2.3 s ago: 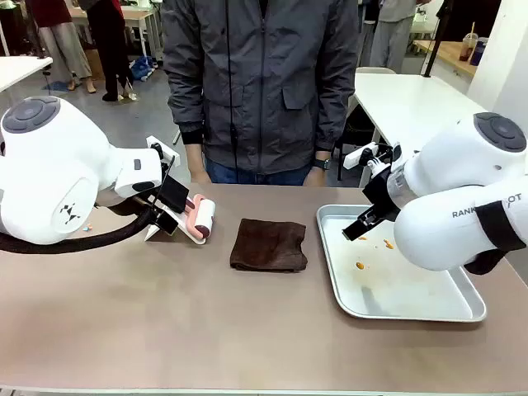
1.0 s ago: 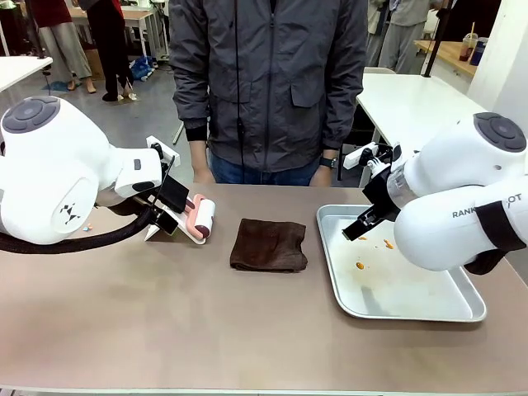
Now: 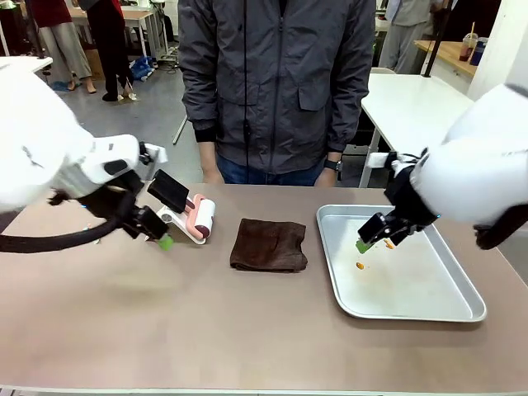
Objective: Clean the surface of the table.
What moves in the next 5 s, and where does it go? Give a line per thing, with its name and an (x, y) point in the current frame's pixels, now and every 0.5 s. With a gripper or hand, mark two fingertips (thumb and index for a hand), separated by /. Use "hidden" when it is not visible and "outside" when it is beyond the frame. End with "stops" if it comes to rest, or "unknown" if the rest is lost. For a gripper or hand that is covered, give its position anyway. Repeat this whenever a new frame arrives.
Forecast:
robot's left gripper: (167, 248)/(140, 237) (130, 207)/(110, 227) (52, 165)/(61, 204) (26, 173)/(41, 213) (23, 172)/(35, 211) (20, 169)/(30, 207) (70, 138)/(65, 172) (134, 153)/(115, 175) (161, 174)/(135, 189) (158, 185)/(126, 196) (160, 186)/(129, 197)
robot's right gripper: (392, 242)/(360, 247) (408, 229)/(387, 203) (467, 223)/(466, 184) (511, 229)/(522, 186) (510, 231)/(521, 189) (509, 228)/(515, 187) (462, 190)/(448, 157) (375, 195)/(347, 176) (330, 248)/(293, 240) stops

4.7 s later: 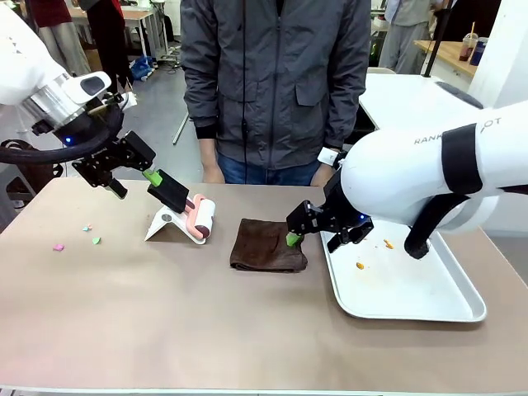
robot's left gripper: (159, 186)/(128, 197) (162, 185)/(131, 197) (173, 176)/(143, 191) (174, 181)/(145, 196) (176, 178)/(151, 197) (175, 182)/(151, 201) (177, 183)/(153, 202) (171, 196)/(170, 197) (169, 193)/(166, 196) (170, 192)/(164, 196) (167, 189)/(162, 193)
robot's right gripper: (327, 250)/(289, 241) (327, 250)/(289, 243) (311, 246)/(275, 239) (298, 248)/(262, 243) (303, 248)/(267, 243) (304, 246)/(268, 245) (303, 246)/(268, 246) (285, 250)/(280, 250) (283, 248)/(278, 247) stops

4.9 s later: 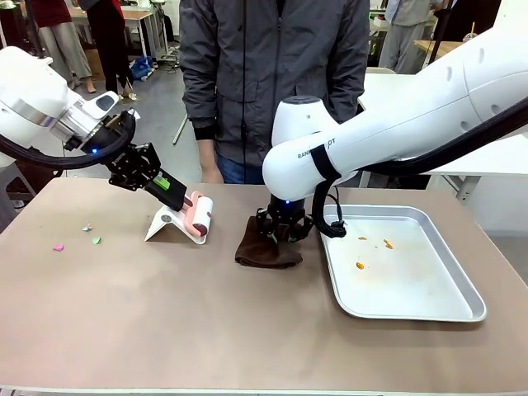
pink lint roller with black handle: (182, 203) (185, 188) (178, 182) (128, 182) (67, 184) (11, 179) (0, 178) stops
brown cloth: (269, 243) (280, 236) (272, 220) (313, 209) (367, 198) (433, 188) (449, 187) (453, 187) (456, 187) stops
hand on the left: (223, 186)/(216, 197) (222, 186)/(215, 197) (218, 186)/(212, 197) (217, 186)/(210, 197) (216, 186)/(209, 196) (215, 186)/(209, 196) (216, 185)/(209, 196) (217, 185)/(210, 196) (218, 185)/(211, 196) (208, 156)/(208, 167) (147, 168)/(128, 183)
robot's left gripper: (169, 190)/(163, 194) (169, 177)/(164, 182) (163, 170)/(159, 176) (112, 162)/(111, 171) (35, 171)/(38, 180) outside outside outside stops
robot's right gripper: (284, 247)/(278, 246) (293, 230)/(286, 229) (276, 214)/(271, 210) (287, 214)/(284, 209) (361, 191)/(361, 184) (438, 178)/(439, 170) (460, 178)/(463, 170) stops

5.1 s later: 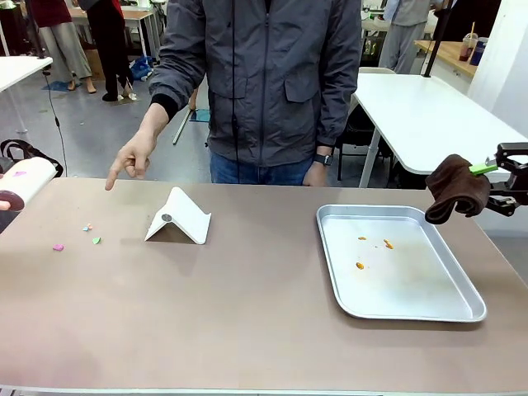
pink lint roller with black handle: (0, 181) (0, 182) (0, 198) (1, 221) (4, 228) (8, 231) (15, 233) (33, 231) (52, 228) (50, 215) (32, 195)
hand on the left: (132, 172)/(108, 189) (134, 174)/(110, 190) (134, 175)/(111, 191) (135, 176)/(111, 193) (137, 178)/(114, 194) (144, 175)/(128, 189) (156, 173)/(146, 186) (186, 182)/(180, 193) (195, 191)/(190, 200) (198, 191)/(192, 202) (207, 187)/(200, 198)
robot's left gripper: outside outside outside outside outside outside outside outside (28, 223)/(25, 230) (49, 220)/(46, 227) (39, 187)/(39, 195)

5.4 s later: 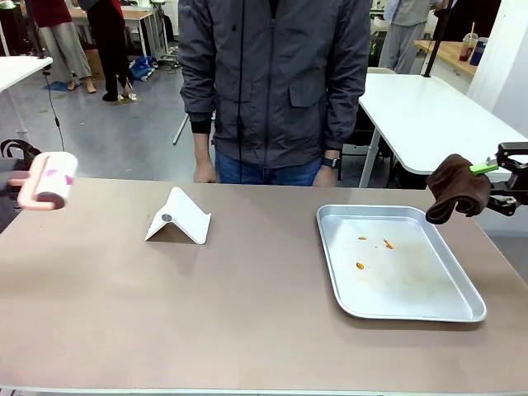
pink lint roller with black handle: (18, 179) (8, 203) (0, 223) stops
brown cloth: (457, 187) (457, 187) (457, 187) (457, 187) (457, 188) (451, 194) (429, 213) (427, 224) (417, 232) (405, 238) (387, 243)
pink paper scrap: (68, 180) (40, 204) (17, 223) stops
hand on the left: (214, 183)/(207, 195) (227, 185)/(221, 196) (236, 186)/(230, 197) (227, 186)/(220, 197) stops
hand on the right: (314, 187)/(318, 197) (326, 188)/(331, 199) (334, 188)/(338, 199) (323, 187)/(328, 197) stops
robot's right gripper: (461, 178)/(464, 170) (461, 178)/(464, 170) (461, 178)/(464, 170) (461, 178)/(464, 170) (461, 178)/(464, 170) (455, 184)/(458, 176) (428, 204)/(426, 199) (428, 216)/(424, 212) (419, 223)/(414, 221) (400, 234)/(396, 232) (381, 243)/(376, 240)

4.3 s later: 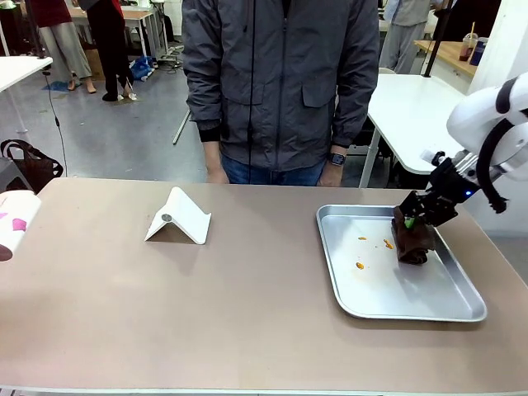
brown cloth: (412, 236) (394, 241) (376, 245) (360, 252) (354, 256) (364, 251) (381, 244) (398, 237) (412, 220) (421, 195) (449, 186)
robot's right gripper: (409, 231)/(404, 229) (389, 240)/(385, 238) (367, 244)/(363, 241) (345, 251)/(341, 248) (342, 255)/(339, 252) (359, 254)/(355, 252) (384, 242)/(379, 240) (402, 235)/(397, 232) (409, 212)/(406, 208) (420, 187)/(420, 180) (459, 175)/(461, 167)

